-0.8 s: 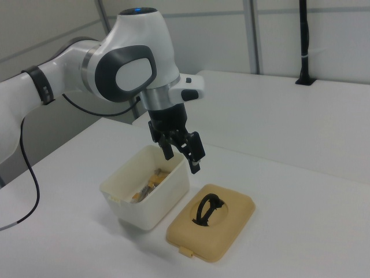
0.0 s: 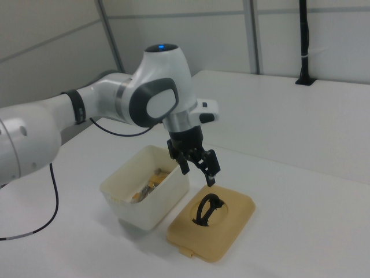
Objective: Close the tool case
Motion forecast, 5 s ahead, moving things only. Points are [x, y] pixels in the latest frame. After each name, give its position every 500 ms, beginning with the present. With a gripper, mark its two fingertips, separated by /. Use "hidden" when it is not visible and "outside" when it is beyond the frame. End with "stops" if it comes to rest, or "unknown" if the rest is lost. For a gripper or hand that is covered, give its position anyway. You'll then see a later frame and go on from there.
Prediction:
tan lid with black handle: [211, 222] [211, 222] [211, 222] [211, 222] [213, 219] [212, 212] [203, 193] [186, 184] [166, 180] [146, 177] [143, 175]
gripper: [211, 185]/[188, 174] [215, 194]/[194, 185] [219, 203]/[199, 194] [213, 205]/[200, 199] [207, 205]/[205, 204] [212, 195]/[209, 194] [202, 175]/[199, 174] [179, 159]/[177, 158] [152, 155]/[149, 154] [139, 158]/[137, 157] [137, 162]/[135, 161]

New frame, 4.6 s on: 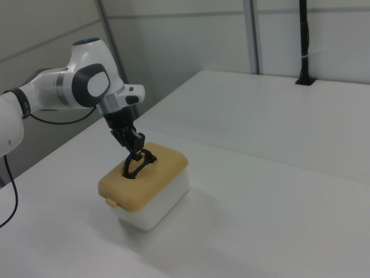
gripper: [140, 159]/[137, 158] [137, 162]/[135, 161] [138, 159]/[136, 158] [142, 155]/[140, 154] [150, 159]/[141, 157] [150, 153]/[132, 149] [140, 148]/[120, 145] [161, 151]/[138, 148] [174, 155]/[149, 149] [186, 160]/[161, 152] [181, 157]/[156, 150]

